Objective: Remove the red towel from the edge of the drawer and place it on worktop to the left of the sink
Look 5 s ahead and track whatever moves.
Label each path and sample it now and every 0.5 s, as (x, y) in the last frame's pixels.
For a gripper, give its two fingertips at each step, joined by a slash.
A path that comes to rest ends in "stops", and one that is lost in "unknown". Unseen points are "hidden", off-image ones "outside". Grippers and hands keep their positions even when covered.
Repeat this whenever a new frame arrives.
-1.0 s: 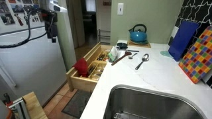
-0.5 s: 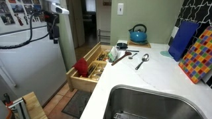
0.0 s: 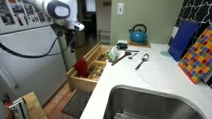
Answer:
red towel: (81, 67) (81, 67) (81, 67) (81, 67) (81, 67) (81, 67) (81, 67) (81, 64) (82, 56) (83, 52) (89, 50)
gripper: (73, 52)/(69, 47) (79, 58)/(75, 52) (80, 60)/(74, 55) (81, 62)/(73, 59) (81, 64)/(74, 61) (79, 64)/(76, 64) (79, 62)/(78, 62) (80, 60)/(79, 60) (80, 50)/(79, 50) (81, 48)/(80, 48) (88, 44)/(87, 44)

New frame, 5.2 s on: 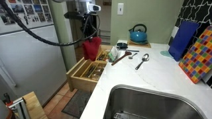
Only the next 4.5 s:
red towel: (92, 49) (92, 49) (107, 50) (122, 56) (128, 66) (127, 72) (123, 74) (121, 75) stops
gripper: (91, 42)/(90, 42) (91, 42)/(90, 42) (105, 40)/(104, 41) (120, 44)/(119, 45) (125, 55)/(124, 56) (119, 68)/(118, 69) (113, 71)/(111, 71) (116, 62)/(108, 63) (119, 41)/(109, 43) (116, 30)/(105, 33)

